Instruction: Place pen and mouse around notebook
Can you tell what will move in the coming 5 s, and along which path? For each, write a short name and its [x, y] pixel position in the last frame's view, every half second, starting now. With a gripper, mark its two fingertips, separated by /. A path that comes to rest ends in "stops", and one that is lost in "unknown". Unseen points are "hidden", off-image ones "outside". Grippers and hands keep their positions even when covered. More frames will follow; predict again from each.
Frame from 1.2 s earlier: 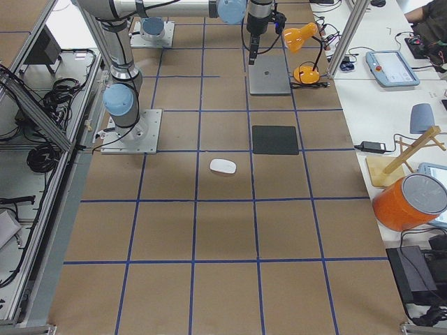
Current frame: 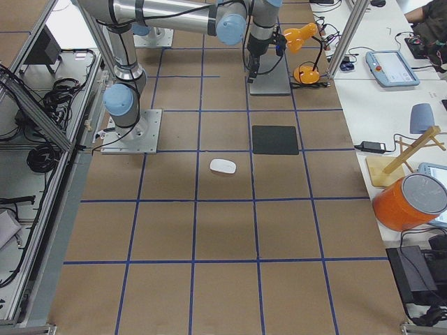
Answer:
white computer mouse: [223, 166] [223, 166] [223, 166] [223, 166] [223, 166] [223, 166] [231, 158] [247, 151] [263, 143] [277, 137] [276, 138]
pink pen: hidden [226, 13] [226, 13] [226, 13] [226, 13] [226, 13] [228, 11] [228, 23] [228, 36] [228, 46] hidden
left gripper: outside outside outside outside outside [224, 15]/[224, 11] [225, 13]/[225, 10] [226, 24]/[227, 22] [226, 36]/[230, 35] [226, 48]/[231, 48] [223, 61]/[229, 62]
right gripper: [250, 83]/[251, 77] [237, 144]/[238, 136] [226, 163]/[227, 154] [221, 171]/[222, 162] [222, 173]/[224, 162] [224, 174]/[225, 162] [231, 166]/[232, 155] [248, 158]/[249, 147] [266, 150]/[266, 140] [281, 143]/[281, 133] [283, 140]/[283, 130]

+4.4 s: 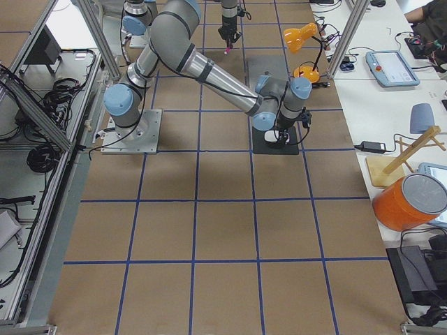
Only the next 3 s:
pink pen: [228, 46] hidden hidden hidden [223, 75] stops
left gripper: [226, 45]/[231, 46] [223, 59]/[229, 60] [221, 71]/[228, 72] [221, 66]/[233, 68] [221, 61]/[238, 64] outside outside
right gripper: [281, 144]/[281, 133] [283, 140]/[283, 130] [284, 134]/[284, 125] [270, 94]/[269, 86] [257, 59]/[256, 53] [254, 58]/[254, 53] [253, 58]/[253, 52]

